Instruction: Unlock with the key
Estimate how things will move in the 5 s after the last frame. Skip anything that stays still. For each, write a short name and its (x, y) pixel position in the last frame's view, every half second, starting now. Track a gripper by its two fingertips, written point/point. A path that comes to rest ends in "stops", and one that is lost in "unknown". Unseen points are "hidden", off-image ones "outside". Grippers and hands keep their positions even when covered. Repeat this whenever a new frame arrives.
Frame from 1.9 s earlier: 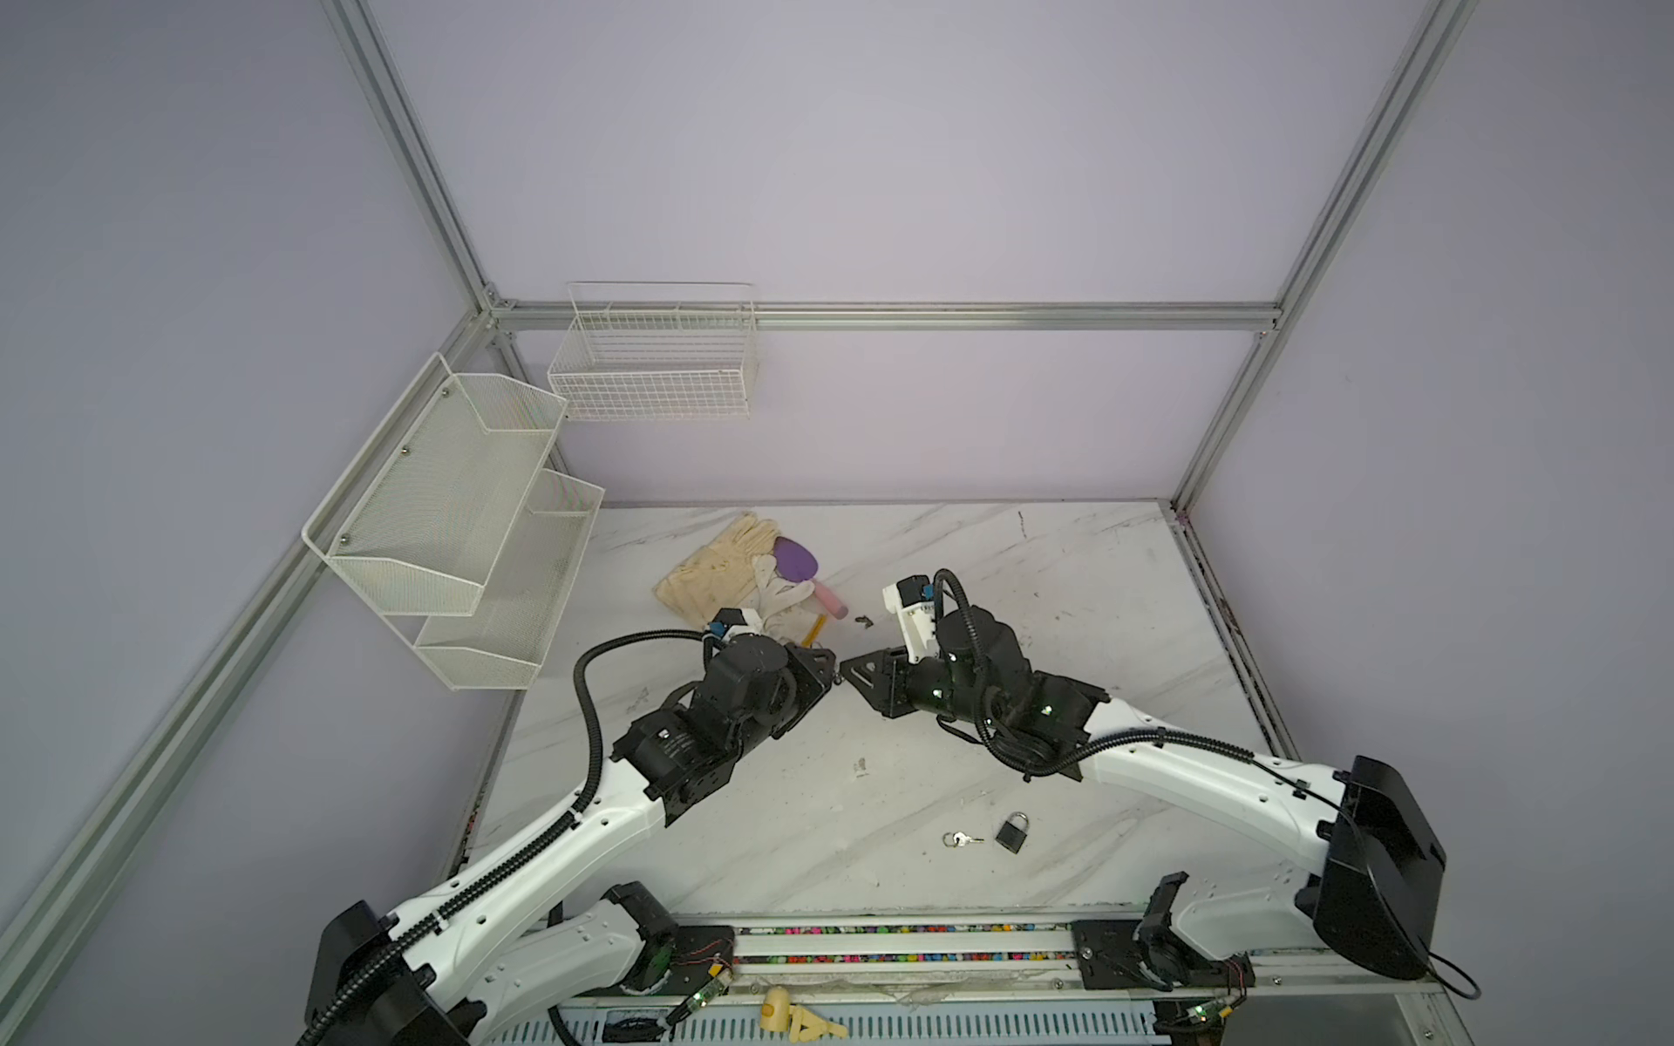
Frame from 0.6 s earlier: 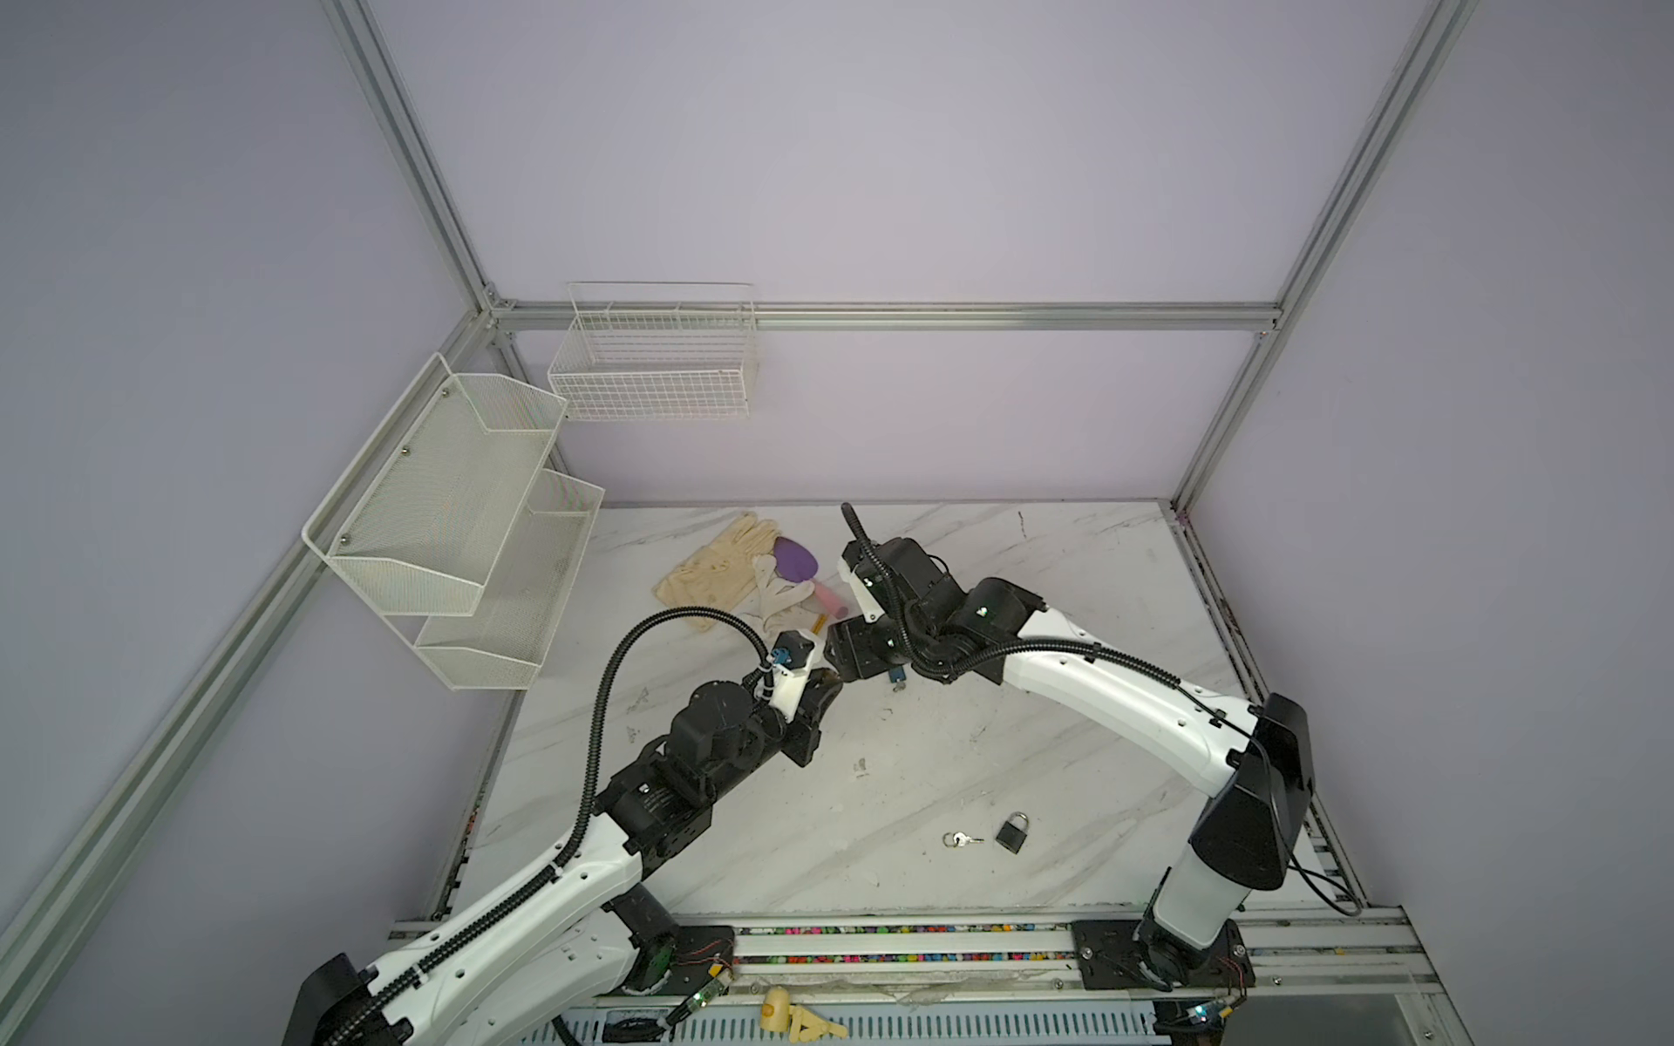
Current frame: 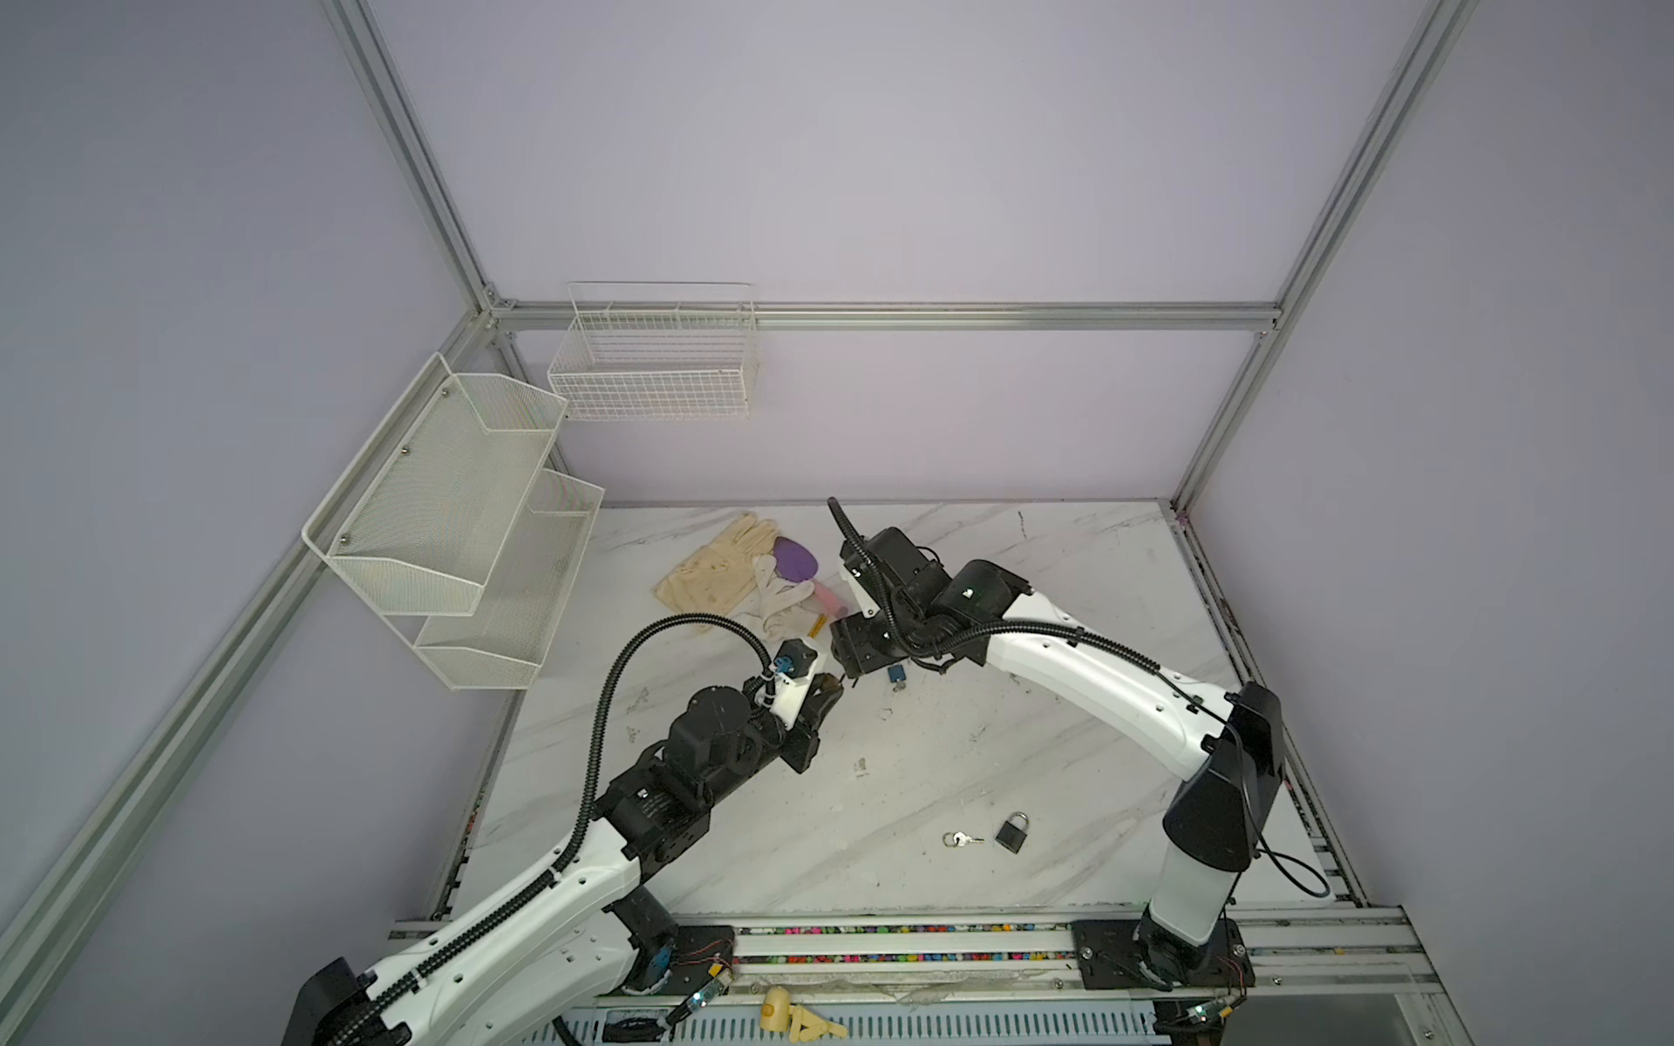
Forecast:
small brass padlock: (840, 680) (837, 691) (832, 709) hidden hidden hidden (821, 740) hidden hidden hidden hidden
robot's left gripper: (826, 678)/(838, 689) (826, 679)/(838, 689) (817, 710)/(830, 714) (823, 728)/(836, 728) (807, 740)/(835, 738) (809, 693)/(849, 688) (805, 707)/(845, 706) (828, 703)/(866, 707) (828, 701)/(869, 708) (822, 701)/(863, 707) (813, 697)/(856, 699)
robot's right gripper: (835, 652)/(879, 634) (849, 661)/(892, 643) (899, 652)/(944, 642) (923, 677)/(967, 674) (927, 680)/(971, 681) (910, 708)/(954, 714) (903, 832)/(945, 847) (931, 843)/(957, 865) (949, 824)/(968, 844) (942, 803)/(963, 823) (933, 777)/(965, 788)

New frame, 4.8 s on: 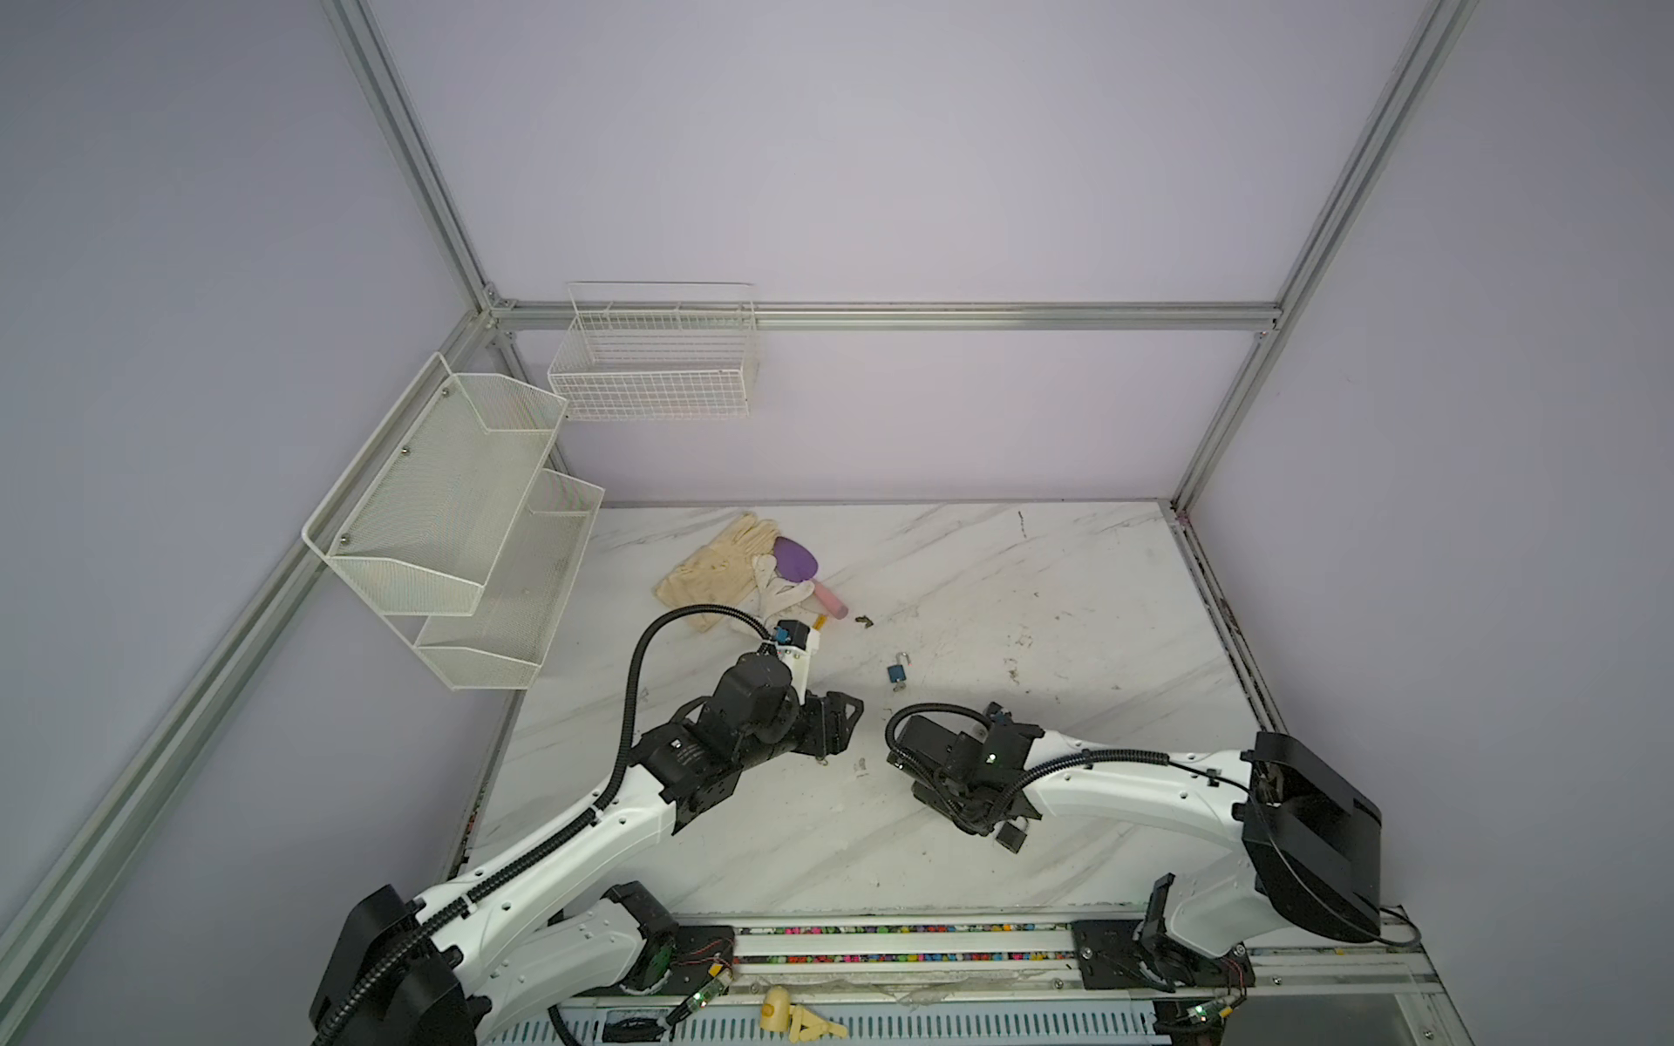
robot's left gripper: (819, 701)/(861, 706) (807, 694)/(849, 693) (804, 696)/(846, 692) (803, 696)/(845, 692) (801, 698)/(843, 693) (804, 678)/(845, 680) (831, 642)/(865, 673) (877, 643)/(901, 676) (904, 646)/(914, 663) stops
robot's right gripper: (933, 781)/(959, 799) (942, 787)/(974, 791) (941, 795)/(962, 796) (945, 801)/(960, 801) (950, 806)/(955, 806) (918, 748)/(920, 748) (906, 631)/(909, 632) stops

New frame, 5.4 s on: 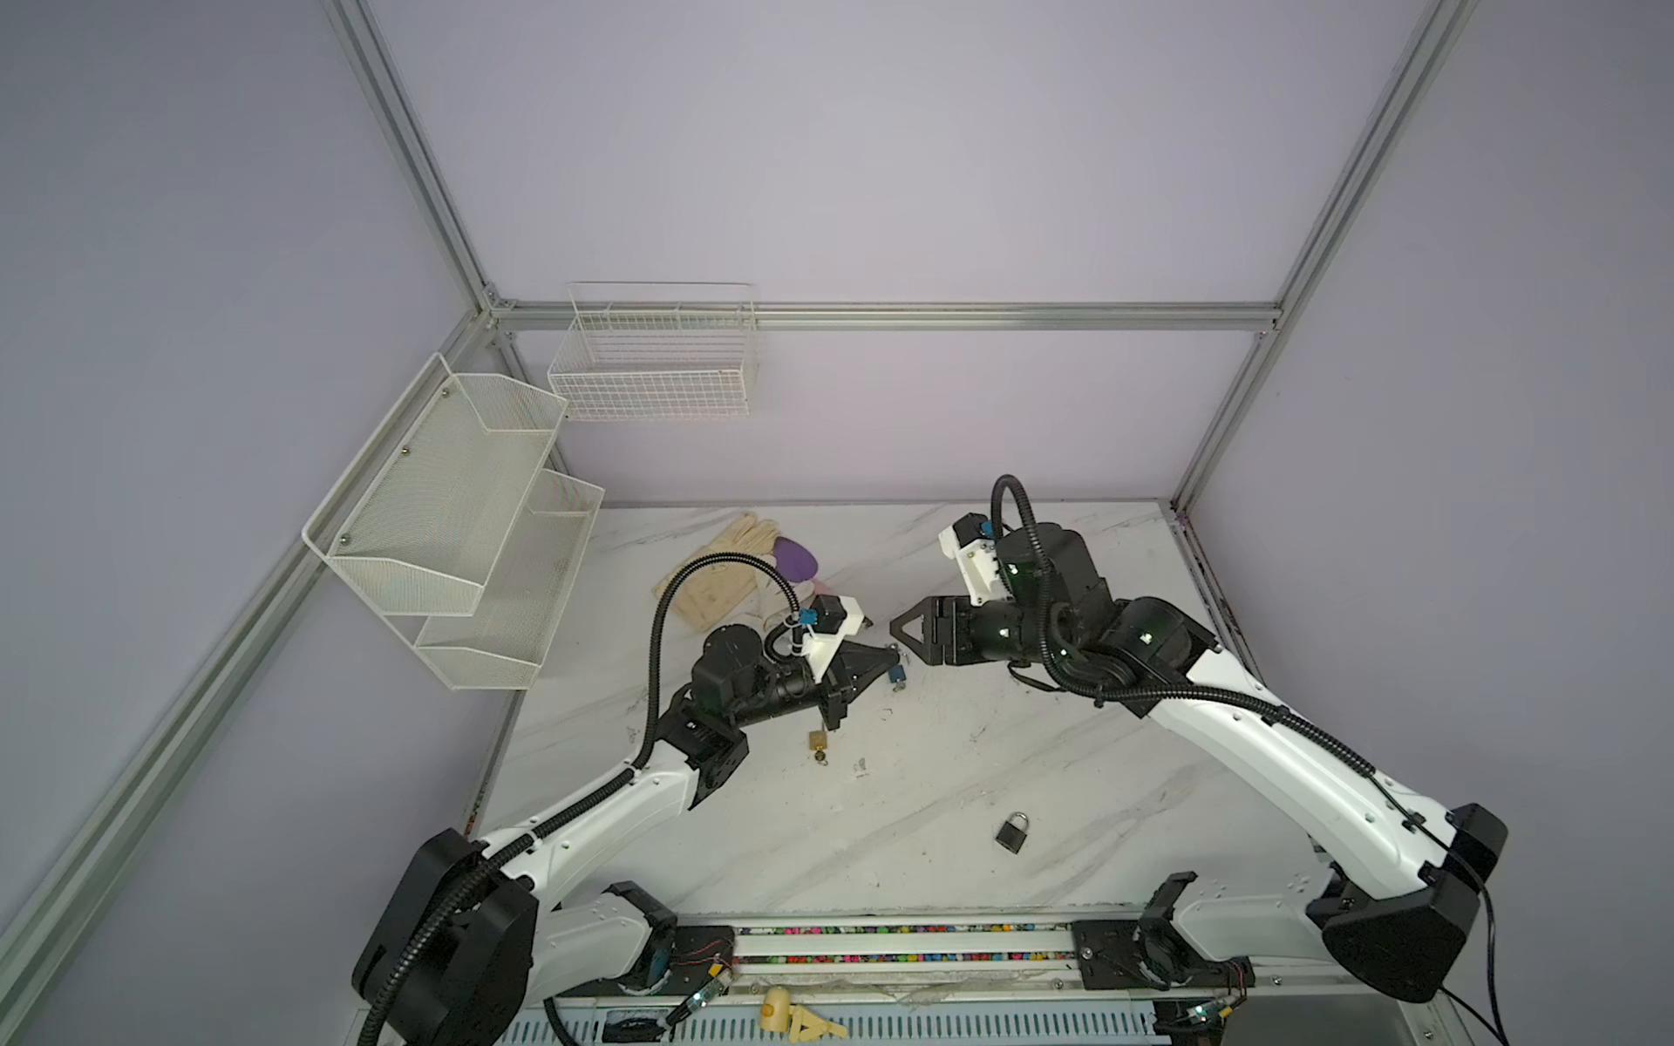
silver key with ring: (895, 646) (890, 660) (892, 662) (896, 659) (900, 657) (904, 650) (907, 638) (908, 631) (910, 626) (914, 621) (916, 613)
robot's left gripper: (896, 655)/(897, 658) (895, 666)/(896, 668) (899, 664)/(899, 666) (902, 665)/(903, 667) (907, 664)/(908, 666) (910, 658)/(911, 660) (913, 645)/(913, 647) (914, 639)/(914, 641) (916, 634)/(917, 636) stops
robot's right gripper: (892, 628)/(927, 625) (880, 648)/(896, 639) (885, 653)/(893, 648) (890, 650)/(893, 648) (894, 650)/(899, 646) (898, 644)/(900, 641) (902, 629)/(903, 627) (904, 619)/(905, 617) (905, 617)/(909, 613) stops

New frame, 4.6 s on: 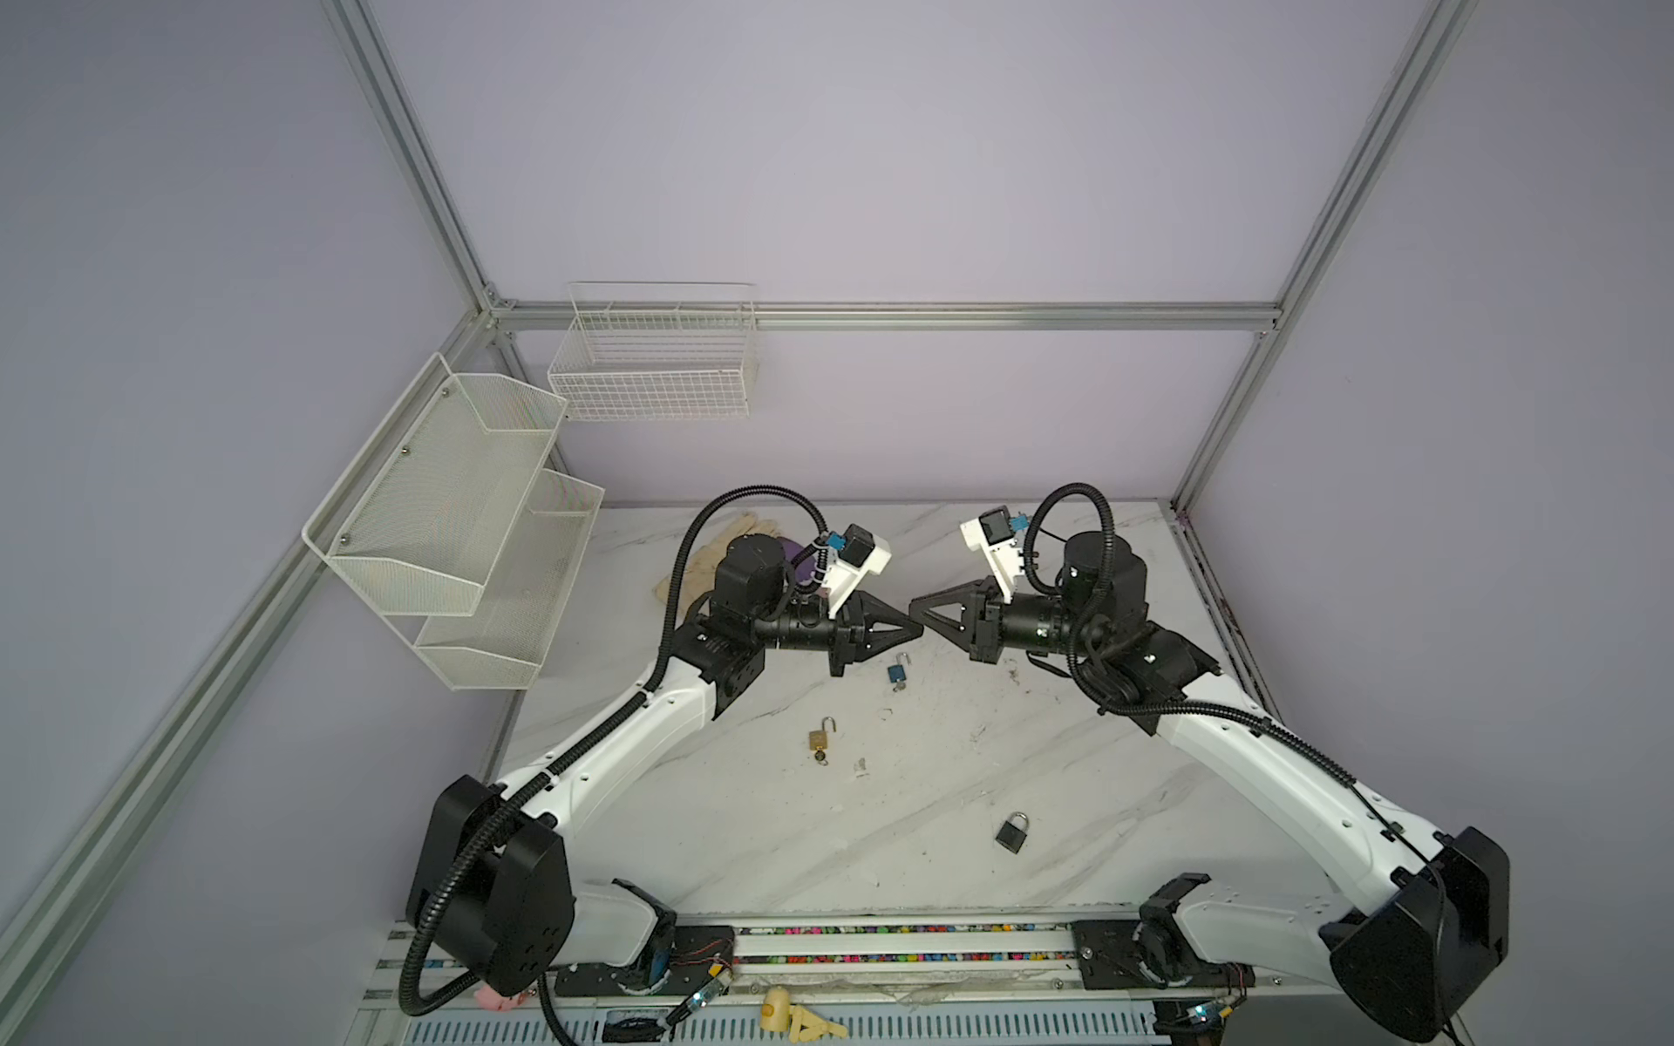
silver key with ring: (916, 620) (916, 612) (916, 602) (919, 593) (920, 590) (918, 600) (913, 621) (917, 620) (917, 598) (916, 573) (916, 566)
robot's left gripper: (922, 628)/(922, 629) (922, 622)/(923, 624) (921, 608)/(926, 620) (924, 603)/(929, 617) (927, 607)/(928, 610) (924, 622)/(925, 624) (922, 636)/(923, 638) (928, 631)/(928, 632) (907, 602)/(921, 623) (893, 583)/(909, 587) (901, 562)/(908, 561)
robot's right gripper: (909, 612)/(911, 610) (910, 604)/(911, 602) (911, 592)/(912, 592) (914, 577)/(915, 577) (918, 573)/(919, 573) (913, 585)/(919, 583) (909, 609)/(917, 605) (909, 612)/(912, 610) (921, 586)/(923, 585) (923, 553)/(925, 553) (917, 554)/(918, 554)

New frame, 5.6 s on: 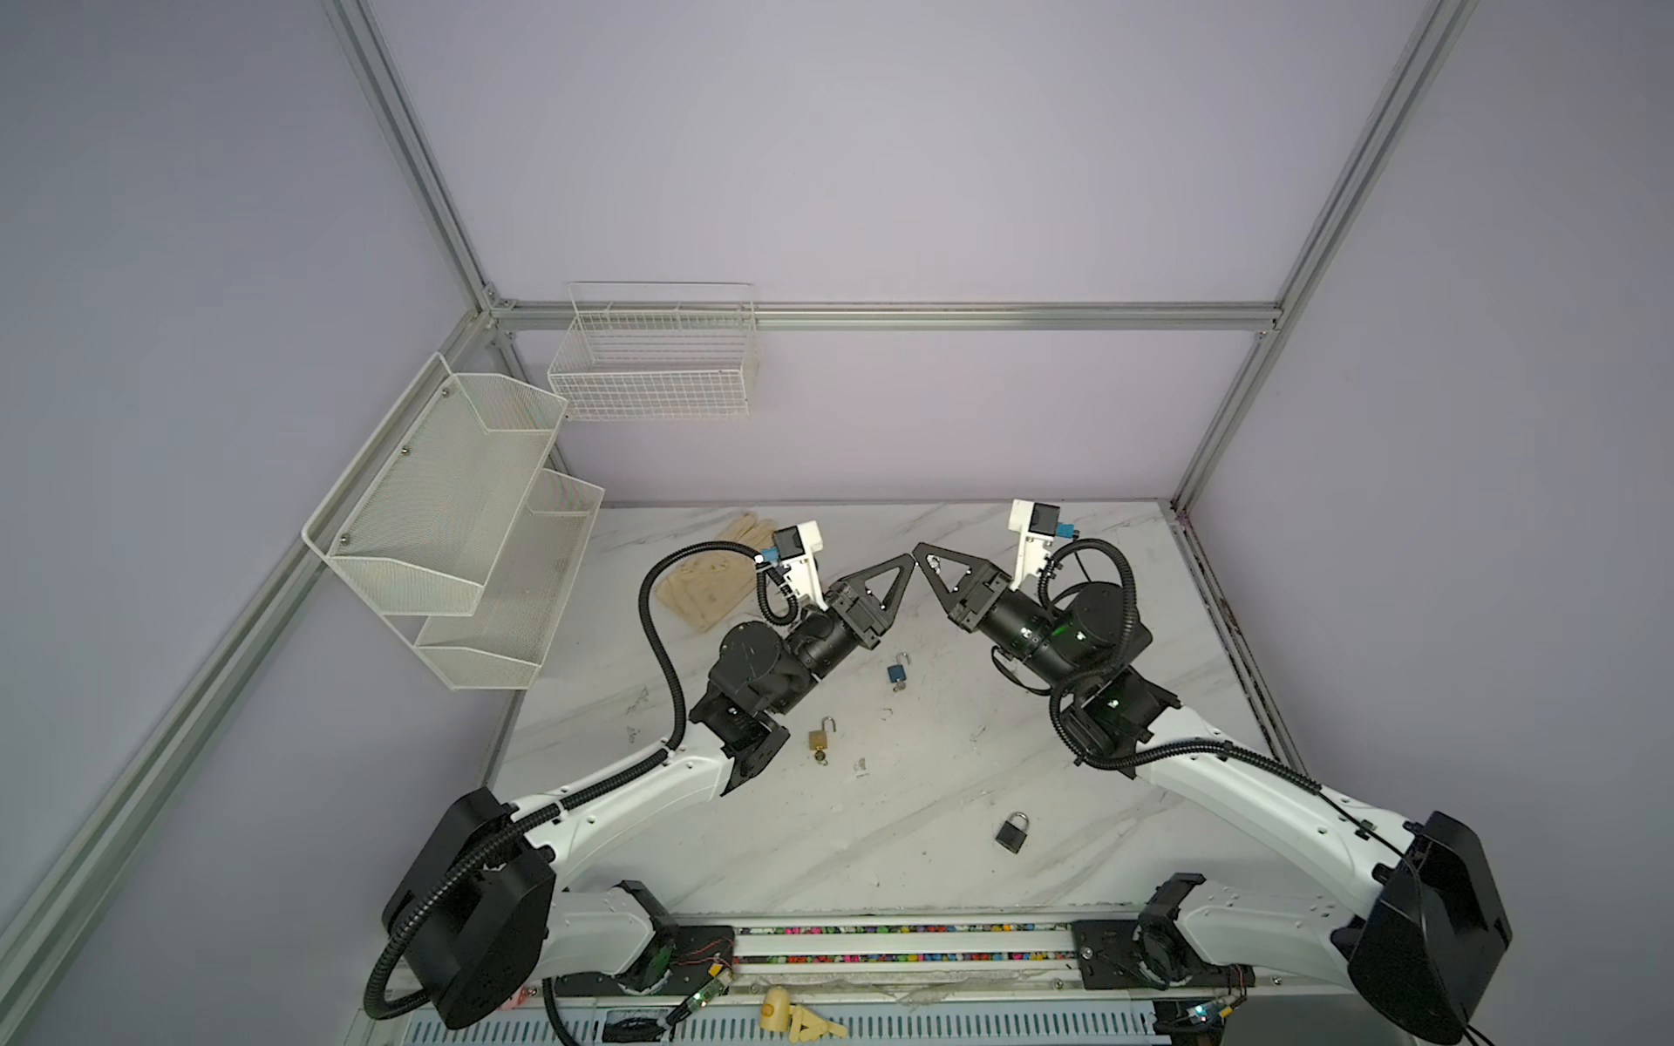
silver key with ring: (916, 557) (916, 557) (916, 575) (923, 595) (929, 604) (929, 602) (931, 599) (931, 599) (931, 601) (934, 596) (962, 588)
robot's left gripper: (908, 560)/(912, 560) (912, 561)/(913, 560) (901, 577)/(903, 577) (914, 581)/(916, 581) (923, 591)/(925, 592) (924, 593)/(926, 594) (927, 589)/(929, 590) (928, 589)/(929, 590) (927, 589)/(927, 590) (924, 589)/(925, 590) (882, 576)/(909, 586)
robot's right gripper: (915, 550)/(916, 551) (916, 551)/(917, 551) (935, 547)/(946, 551) (943, 595)/(948, 589) (936, 618)/(939, 611) (936, 616)/(937, 612) (935, 611)/(936, 608) (935, 610)/(936, 606) (935, 609)/(936, 606) (935, 610)/(936, 609) (973, 595)/(974, 595)

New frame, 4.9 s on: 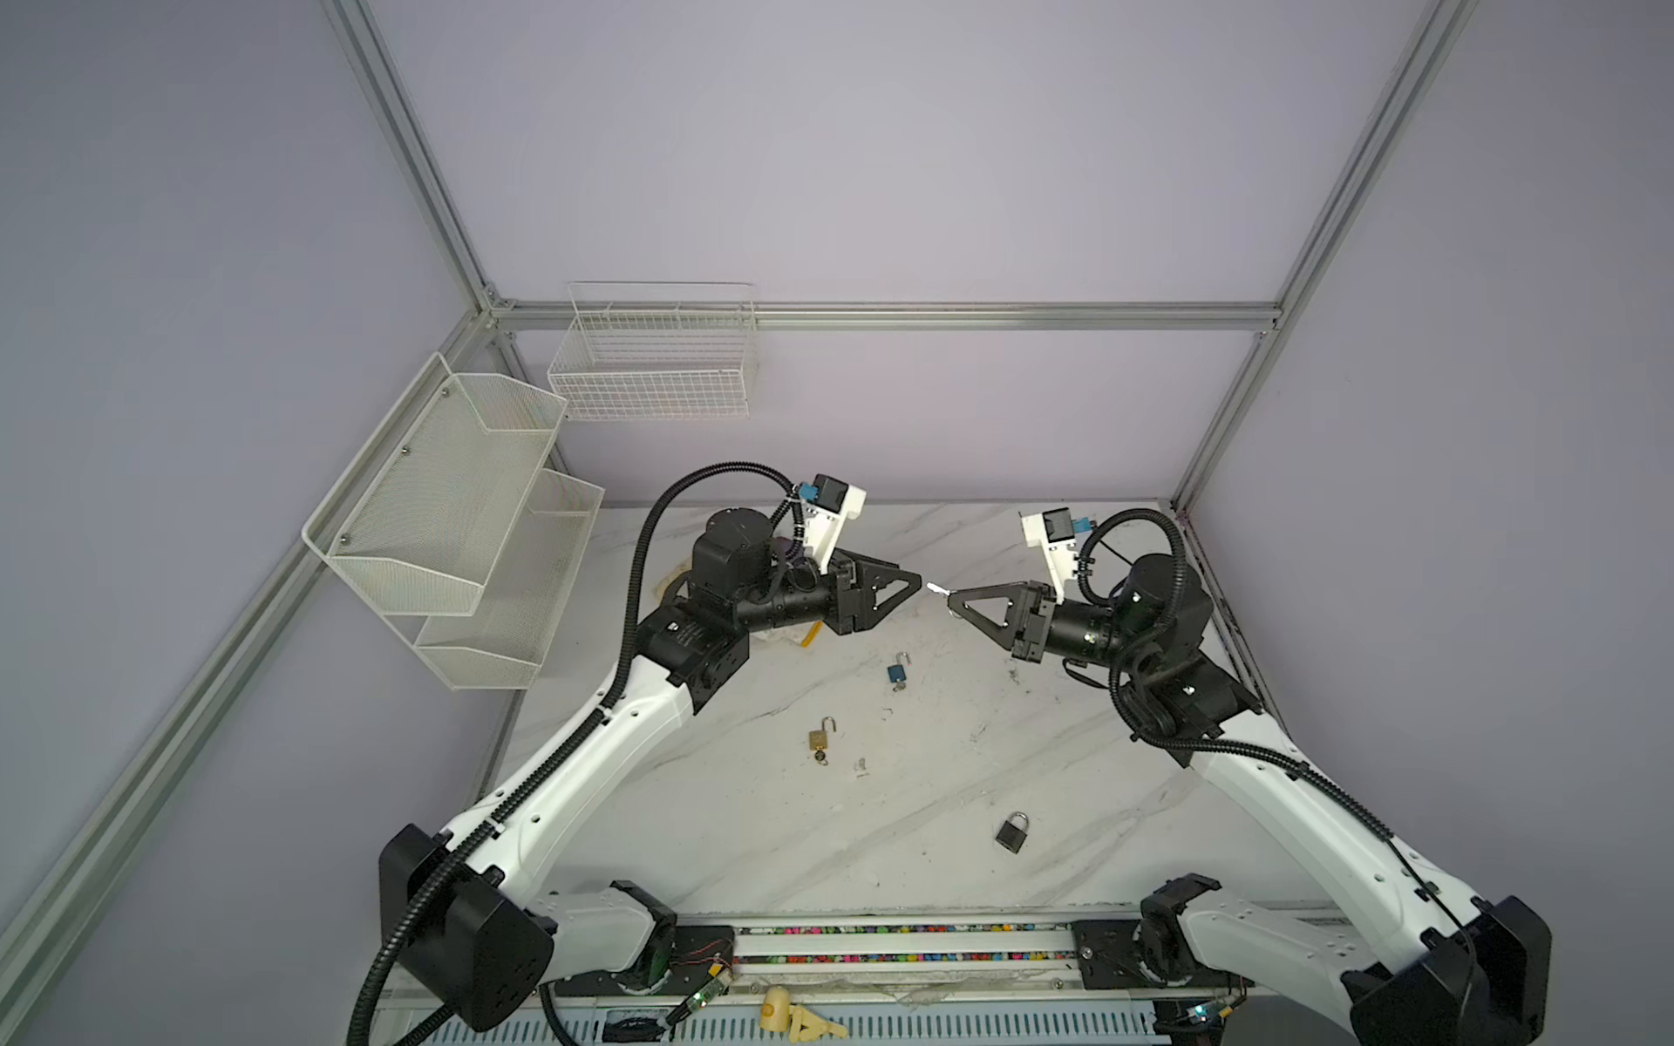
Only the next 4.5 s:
silver key with ring: (936, 588) (1005, 608) (1043, 639) (1047, 640) (1044, 638) (1044, 638) (994, 640) (903, 675) (870, 679) (868, 659)
black padlock: (1012, 832) hidden hidden hidden hidden hidden hidden (845, 643) stops
robot's left gripper: (899, 570)/(919, 581) (936, 718)/(976, 727) (990, 809)/(1033, 831) (996, 825)/(1033, 848) (997, 827)/(1025, 846) (998, 820)/(1017, 831) (927, 685)/(947, 679) (838, 658)/(848, 642) (846, 651)/(853, 634) (851, 651)/(859, 633)
robot's right gripper: (952, 599)/(952, 598) (1015, 629)/(1017, 629) (1049, 646)/(1052, 647) (1052, 646)/(1054, 647) (1051, 646)/(1053, 647) (1050, 645)/(1052, 647) (1013, 642)/(1016, 643) (906, 675)/(909, 675) (876, 683)/(879, 682) (875, 667)/(878, 667)

